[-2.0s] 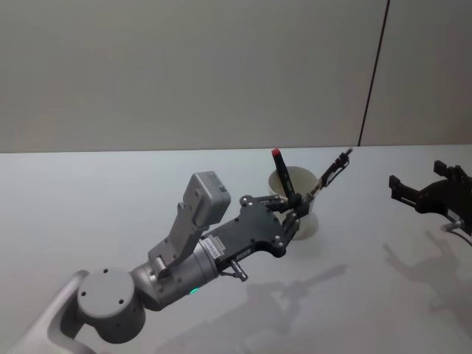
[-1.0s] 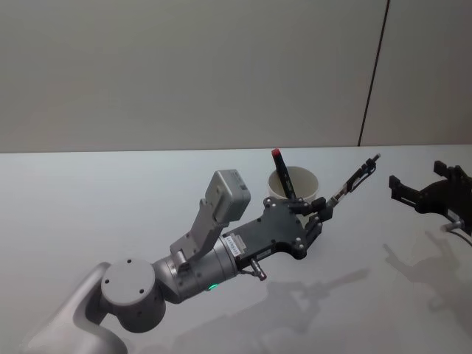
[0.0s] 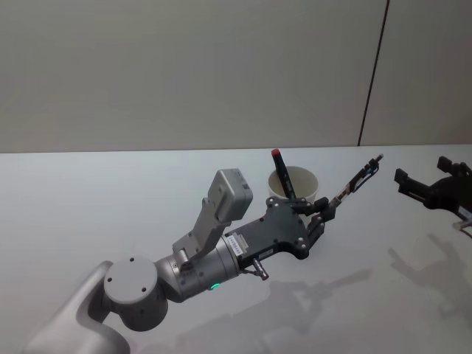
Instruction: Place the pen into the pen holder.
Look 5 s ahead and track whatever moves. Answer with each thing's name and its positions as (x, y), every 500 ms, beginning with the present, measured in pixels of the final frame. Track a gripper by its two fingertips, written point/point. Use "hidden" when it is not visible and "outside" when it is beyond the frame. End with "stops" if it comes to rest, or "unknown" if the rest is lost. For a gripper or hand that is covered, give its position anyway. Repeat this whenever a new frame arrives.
robot's right gripper: (396, 177)/(437, 163) (403, 177)/(440, 165) (405, 180)/(436, 172) (400, 191)/(424, 182) (390, 195)/(409, 187) (371, 191)/(392, 186) (358, 188)/(378, 188) (349, 185)/(366, 188) (350, 176)/(367, 179) (345, 171)/(362, 174) (342, 171)/(356, 173)

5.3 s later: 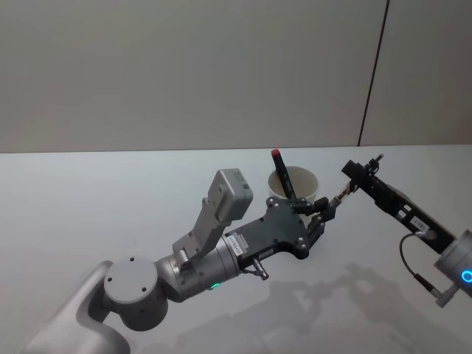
black and silver click pen: (344, 193) (345, 191) (345, 190) (346, 185) (353, 167) (350, 145) (338, 133) (319, 139) (304, 150) (295, 158) (297, 166)
robot's left gripper: (326, 208)/(331, 214) (326, 207)/(331, 214) (323, 201)/(338, 220) (316, 192)/(345, 229) stops
robot's right gripper: (347, 168)/(354, 170) (355, 165)/(358, 166) (356, 163)/(358, 164) (358, 158)/(360, 159) (365, 140)/(367, 139) (360, 119)/(363, 118) (344, 108)/(347, 107) (322, 114)/(325, 112) (302, 128)/(306, 125) (291, 137)/(295, 135) (292, 138)/(296, 135)

